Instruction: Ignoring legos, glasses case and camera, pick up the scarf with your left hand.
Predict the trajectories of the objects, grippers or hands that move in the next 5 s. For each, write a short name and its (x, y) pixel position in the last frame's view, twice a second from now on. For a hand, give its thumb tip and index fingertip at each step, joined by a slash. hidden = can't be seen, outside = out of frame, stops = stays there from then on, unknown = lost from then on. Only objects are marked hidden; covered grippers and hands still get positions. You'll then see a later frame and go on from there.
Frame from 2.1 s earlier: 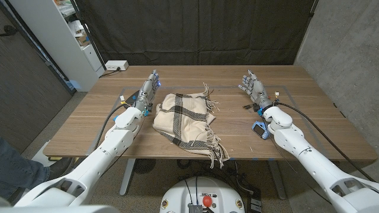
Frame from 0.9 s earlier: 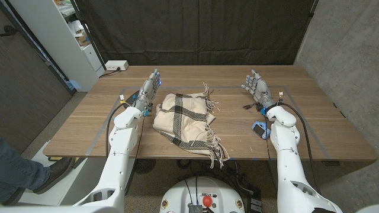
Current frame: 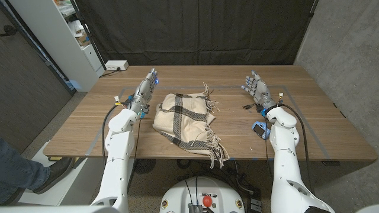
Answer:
left hand: (153, 69)/(156, 72) (152, 67)/(155, 69) (152, 66)/(155, 68) (153, 66)/(156, 67) (154, 65)/(157, 66) (156, 65)/(159, 65) (158, 66)/(160, 64) (159, 66)/(160, 62) (160, 68)/(160, 62) (161, 71)/(160, 62) (163, 74)/(160, 62)
right hand: (252, 71)/(247, 77) (252, 70)/(245, 76) (251, 69)/(244, 76) (251, 69)/(244, 75) (251, 68)/(244, 74) (251, 68)/(245, 74) (251, 67)/(244, 73) (250, 67)/(243, 73) stops

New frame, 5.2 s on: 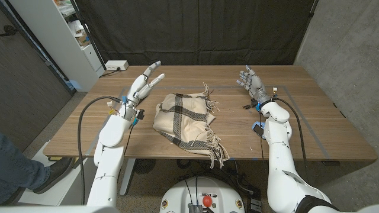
left hand: (164, 75)/(160, 62) (167, 77)/(161, 62) (170, 80)/(163, 62) (174, 85)/(167, 66) (175, 89)/(169, 69) (175, 90)/(168, 70) (175, 92)/(168, 73) (176, 95)/(170, 75) (178, 99)/(172, 78) (180, 102)/(175, 82) (181, 105)/(177, 86)

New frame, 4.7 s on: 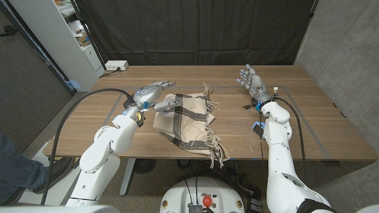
left hand: (180, 104)/(176, 84) (182, 106)/(177, 87) (184, 109)/(181, 89) (184, 112)/(182, 92) (185, 114)/(184, 96) (185, 118)/(185, 100) (186, 120)/(187, 103) (186, 123)/(188, 104) (186, 124)/(188, 106) (187, 126)/(188, 108) (187, 127)/(187, 109)

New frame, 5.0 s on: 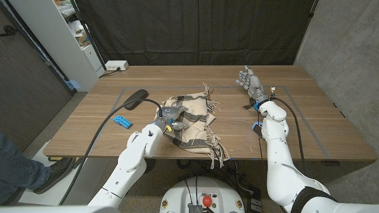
beige plaid fringed scarf: (187, 122) (186, 120) (183, 120) (182, 121) (181, 121) (181, 122) (182, 122) (181, 122) (181, 120) (178, 118) (178, 114)
left hand: (187, 127)/(187, 109) (182, 124)/(186, 110) (181, 121)/(184, 111) (180, 120)/(183, 111) (180, 119)/(183, 110) (180, 118)/(183, 109) (180, 118)/(184, 109) (180, 116)/(184, 108) (179, 112)/(183, 105) (179, 108)/(182, 100) (179, 104)/(182, 95)

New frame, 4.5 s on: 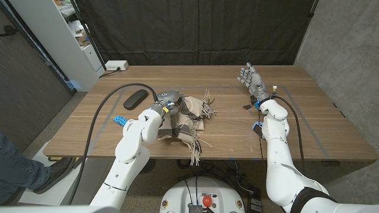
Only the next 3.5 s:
beige plaid fringed scarf: (178, 118) (178, 114) (177, 111) (176, 108) (175, 105) (175, 102) (175, 98) (175, 97)
left hand: (179, 108)/(182, 100) (179, 104)/(182, 95) (178, 100)/(182, 91) (178, 96)/(182, 87) (177, 93)/(182, 84) (176, 90)/(181, 80) (176, 86)/(181, 76) (176, 85)/(181, 75)

